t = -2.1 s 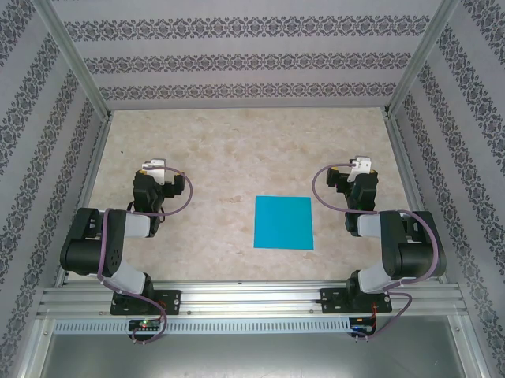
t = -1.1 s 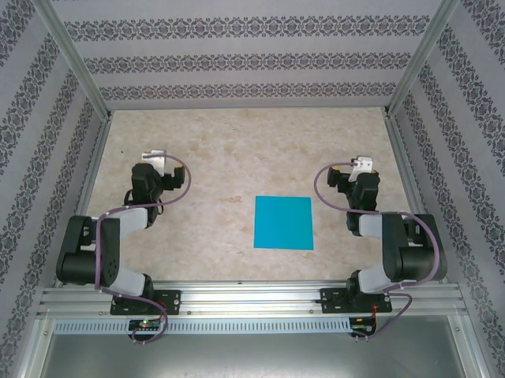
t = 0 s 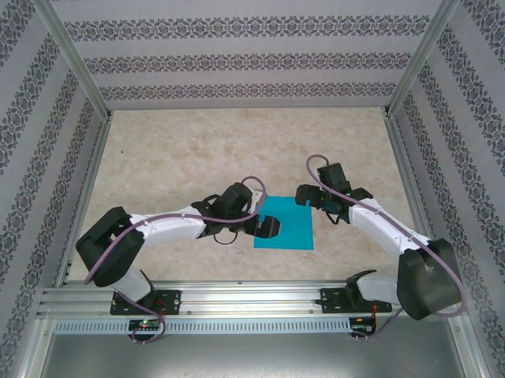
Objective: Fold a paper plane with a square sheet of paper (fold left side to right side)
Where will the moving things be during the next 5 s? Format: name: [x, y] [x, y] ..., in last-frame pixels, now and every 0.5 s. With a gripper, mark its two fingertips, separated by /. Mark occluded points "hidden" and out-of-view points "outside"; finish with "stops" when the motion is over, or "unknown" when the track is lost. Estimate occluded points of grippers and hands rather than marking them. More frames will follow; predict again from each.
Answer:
robot's left gripper: [256, 224]/[277, 228] [263, 231]/[282, 233] [262, 233]/[282, 235] [263, 233]/[282, 235] [263, 233]/[282, 234] [264, 232]/[282, 233] [264, 232]/[282, 233] [261, 227]/[280, 228] [254, 235]/[273, 235] [261, 243]/[279, 242] [261, 243]/[280, 242]
robot's right gripper: [301, 195]/[328, 201] [295, 200]/[320, 205] [285, 208]/[310, 212] [283, 209]/[307, 213] [282, 206]/[304, 213] [277, 210]/[296, 217] [278, 214]/[291, 219] [283, 213]/[297, 219] [287, 199]/[309, 205] [286, 198]/[311, 199] [278, 206]/[303, 206]

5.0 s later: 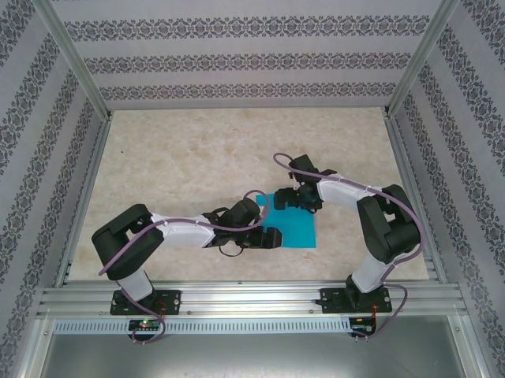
blue square paper: [286, 221] [281, 219] [282, 211] [286, 183] [278, 168] [272, 172] [264, 188] [242, 213] [242, 210] [245, 210] [247, 210]
robot's left gripper: [261, 243]/[280, 242] [261, 243]/[279, 242] [228, 205]/[247, 201] [235, 182]/[249, 188] [241, 171]/[250, 185] [245, 176]/[246, 178] [238, 196]/[238, 196] [224, 220]/[224, 220] [224, 214]/[224, 214] [226, 213]/[231, 213] [234, 212]/[244, 211]
robot's right gripper: [279, 205]/[304, 205] [280, 214]/[291, 214] [283, 200]/[286, 202] [281, 170]/[282, 171] [275, 162]/[275, 161] [275, 162]/[275, 161] [288, 167]/[300, 171] [275, 201]/[288, 206] [260, 210]/[267, 213] [258, 212]/[263, 215] [257, 211]/[262, 214]

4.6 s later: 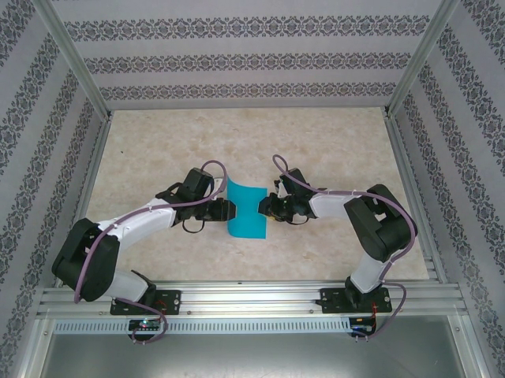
robot's left gripper: [227, 214]/[235, 213] [235, 213]/[245, 211] [238, 213]/[245, 212] [239, 214]/[247, 212] [240, 215]/[247, 214] [237, 213]/[247, 211] [229, 214]/[242, 212] [235, 214]/[246, 211] [240, 212]/[249, 210] [241, 214]/[252, 213] [240, 214]/[252, 213]
robot's right gripper: [258, 212]/[263, 215] [256, 211]/[262, 214] [250, 190]/[258, 197] [240, 189]/[249, 196] [239, 191]/[242, 194] [243, 196]/[243, 197] [252, 194]/[252, 194] [256, 199]/[257, 200] [260, 197]/[265, 201] [273, 198]/[282, 202] [268, 201]/[276, 206]

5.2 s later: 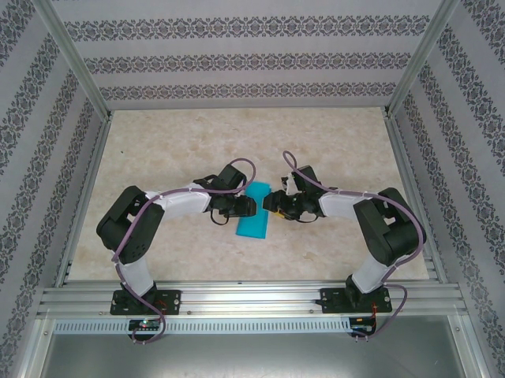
robot's right gripper: [262, 207]/[272, 212] [261, 206]/[270, 211] [261, 205]/[270, 210] [260, 205]/[269, 211] [260, 205]/[269, 210] [265, 196]/[274, 202] [259, 195]/[267, 201] [256, 194]/[263, 199] [257, 195]/[261, 198] [259, 198]/[260, 199] [262, 201]/[263, 202]

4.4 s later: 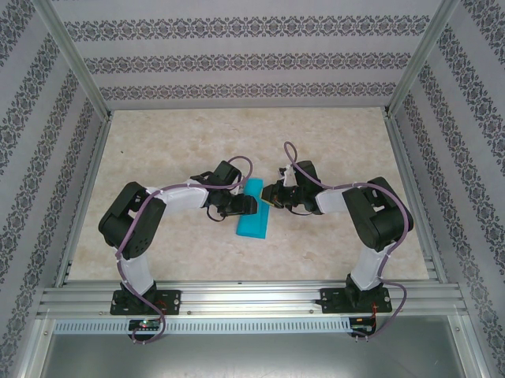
robot's right gripper: [259, 197]/[260, 198] [261, 201]/[261, 201] [265, 202]/[266, 202] [266, 201]/[266, 202] [266, 203]/[268, 204] [272, 200]/[277, 203] [278, 199]/[283, 202] [278, 200]/[283, 203] [275, 202]/[280, 204] [275, 202]/[280, 204] [271, 205]/[275, 207]

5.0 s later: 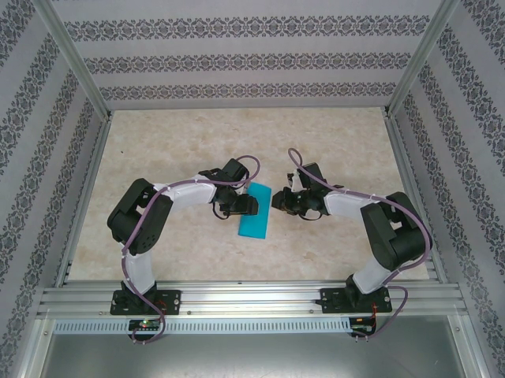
robot's left gripper: [240, 214]/[254, 213] [240, 214]/[254, 213] [240, 214]/[254, 213] [240, 214]/[254, 213] [236, 202]/[251, 201] [249, 206]/[261, 204] [248, 211]/[260, 209] [243, 213]/[256, 212] [242, 213]/[256, 213] [232, 209]/[247, 209] [244, 213]/[257, 213]

